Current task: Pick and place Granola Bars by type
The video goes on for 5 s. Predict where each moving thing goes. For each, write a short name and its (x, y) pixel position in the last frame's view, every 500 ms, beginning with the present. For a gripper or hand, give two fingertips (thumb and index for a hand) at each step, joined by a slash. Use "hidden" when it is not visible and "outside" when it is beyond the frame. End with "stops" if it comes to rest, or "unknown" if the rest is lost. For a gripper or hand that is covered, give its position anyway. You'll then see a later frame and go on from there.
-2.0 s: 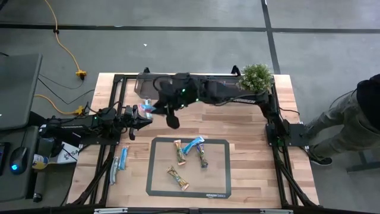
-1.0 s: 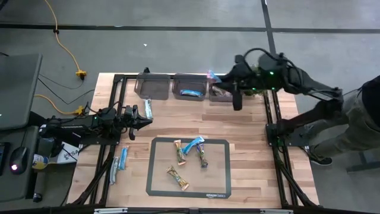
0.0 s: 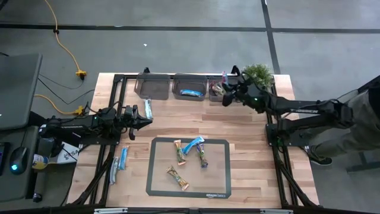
robot's right gripper: (222, 84)/(223, 83) (221, 82)/(222, 82) (219, 83)/(220, 82) (225, 86)/(226, 85) (227, 87)/(227, 86) (225, 88)/(227, 86) (218, 85)/(222, 80) (201, 82)/(205, 77) (192, 105)/(192, 99) (192, 117)/(193, 110) (193, 119)/(197, 111)

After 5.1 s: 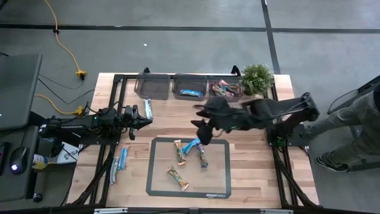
robot's right gripper: (192, 121)/(197, 114) (203, 140)/(209, 134) (199, 151)/(205, 147) (199, 154)/(206, 149) (197, 154)/(205, 149) (197, 156)/(205, 151) (196, 158)/(205, 153) (198, 159)/(204, 155) stops

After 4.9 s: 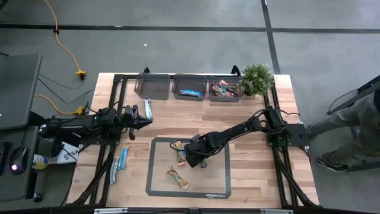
dark blue and brown granola bar: (201, 156) (201, 155) (201, 152) (192, 145) (178, 137) (169, 126) (166, 95) (175, 65) (183, 45) (183, 54) (188, 74)
robot's right gripper: (200, 159)/(203, 157) (202, 156)/(205, 154) (202, 154)/(204, 152) (192, 146)/(194, 144) (179, 141)/(180, 138) (167, 128)/(168, 125) (165, 99)/(166, 96) (174, 52)/(176, 49) (181, 49)/(183, 46) (182, 55)/(184, 53) (188, 79)/(189, 76)

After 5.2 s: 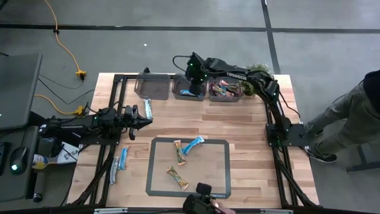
operator's hand: (214, 209)/(212, 200) (215, 208)/(213, 199) (213, 210)/(211, 202) (210, 213)/(208, 207) outside outside outside outside outside outside outside
robot's right gripper: (193, 83)/(193, 80) (195, 85)/(195, 82) (193, 88)/(194, 83) (185, 79)/(186, 73) (183, 84)/(184, 75) (180, 108)/(179, 98) (189, 135)/(187, 126) (191, 149)/(187, 142) (191, 148)/(187, 140) (189, 150)/(186, 142) (190, 152)/(186, 145)

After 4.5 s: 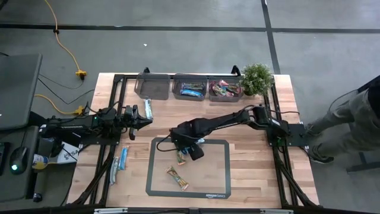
light blue granola bar: (192, 145) (192, 145) (192, 146) (193, 145) (184, 138) (164, 123) (156, 99) (176, 66) (189, 51) (191, 65) (193, 79)
robot's right gripper: (189, 150)/(186, 142) (190, 152)/(186, 145) (190, 153)/(188, 148) (190, 150)/(189, 147) (187, 141)/(186, 139) (163, 130)/(163, 127) (147, 109)/(148, 106) (169, 63)/(170, 59) (189, 54)/(191, 52) (184, 80)/(185, 77) (191, 85)/(191, 83)

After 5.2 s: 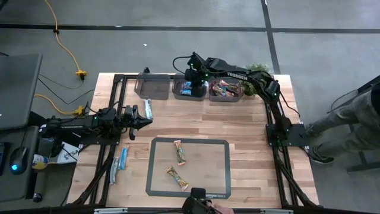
light blue granola bar: (194, 84) (190, 87) (190, 87) (189, 87) (186, 87) stops
robot's right gripper: (191, 86)/(191, 84) (185, 88)/(185, 86) (185, 87)/(185, 85) (184, 88)/(185, 85) (184, 89)/(185, 83) (180, 91)/(181, 86) (183, 110)/(182, 103) (186, 116)/(187, 109) (199, 114)/(200, 105) (223, 106)/(225, 98) (239, 106)/(239, 102)

